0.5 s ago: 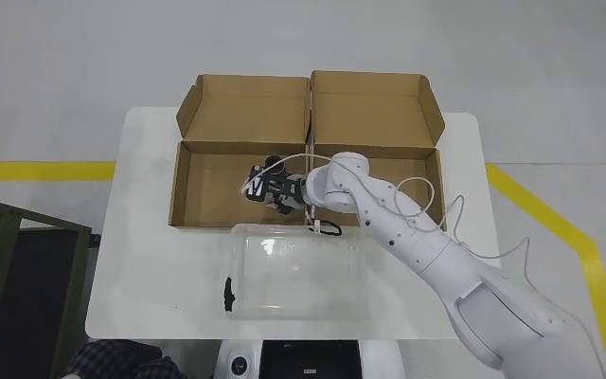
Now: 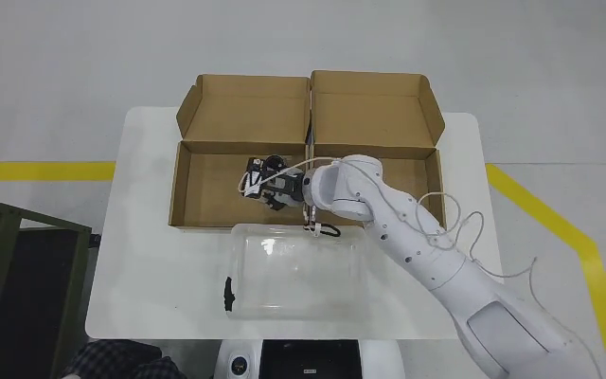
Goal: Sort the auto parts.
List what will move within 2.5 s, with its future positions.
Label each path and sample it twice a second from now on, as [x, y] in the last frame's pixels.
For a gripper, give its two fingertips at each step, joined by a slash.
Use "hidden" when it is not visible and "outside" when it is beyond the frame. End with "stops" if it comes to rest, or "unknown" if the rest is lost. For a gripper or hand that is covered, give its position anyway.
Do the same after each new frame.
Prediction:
robot's right gripper: [253, 201]/[259, 174] [277, 202]/[297, 154] [335, 207]/[383, 155] [381, 225]/[439, 182] [398, 242]/[458, 202] [398, 244]/[457, 203]

